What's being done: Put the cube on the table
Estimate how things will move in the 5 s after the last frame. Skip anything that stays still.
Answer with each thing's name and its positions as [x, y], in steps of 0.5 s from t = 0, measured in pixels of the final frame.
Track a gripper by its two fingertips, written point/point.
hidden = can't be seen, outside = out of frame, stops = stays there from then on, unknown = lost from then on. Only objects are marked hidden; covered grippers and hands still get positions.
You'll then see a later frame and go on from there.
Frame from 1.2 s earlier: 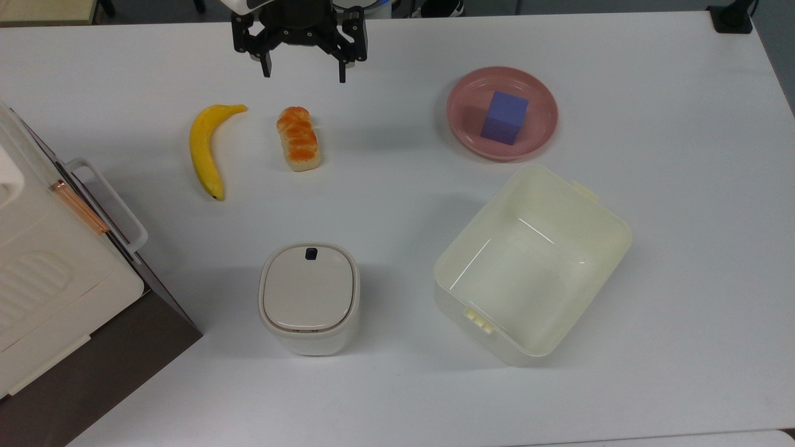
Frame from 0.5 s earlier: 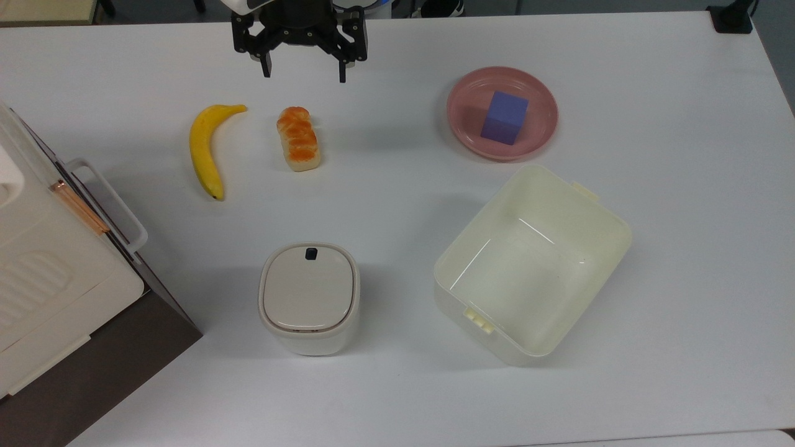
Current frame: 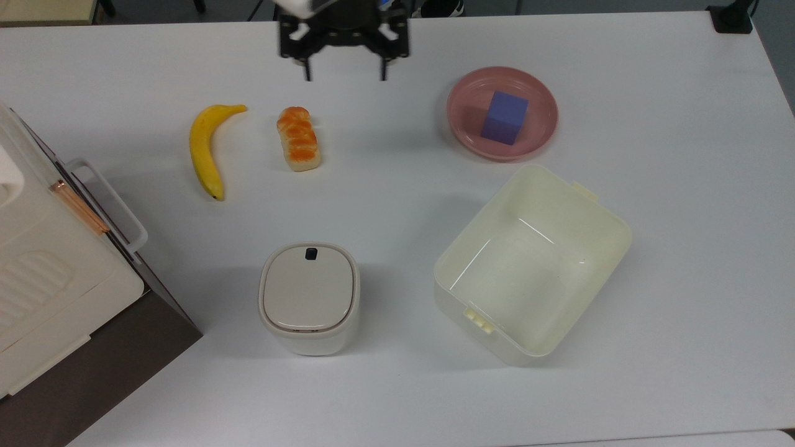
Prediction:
purple cube: [504, 118] [504, 118] [504, 118] [504, 118] [504, 119] [503, 120] [487, 119] [433, 143] [388, 184] [394, 196] [394, 196]
gripper: [313, 75]/[381, 75] [421, 73]/[481, 61] [485, 72]/[526, 45] [490, 106]/[523, 78] [486, 126]/[514, 98] [491, 123]/[507, 106] [483, 110]/[501, 95] [412, 138]/[437, 126] [356, 171]/[395, 158] [338, 163]/[394, 154] [300, 97]/[368, 101]

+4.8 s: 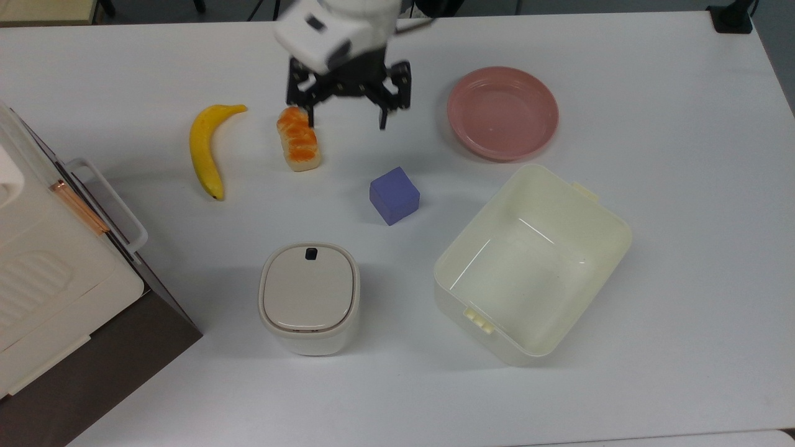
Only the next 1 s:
gripper: [314, 122]/[379, 124] [277, 64]/[345, 70] [274, 50]/[342, 56]

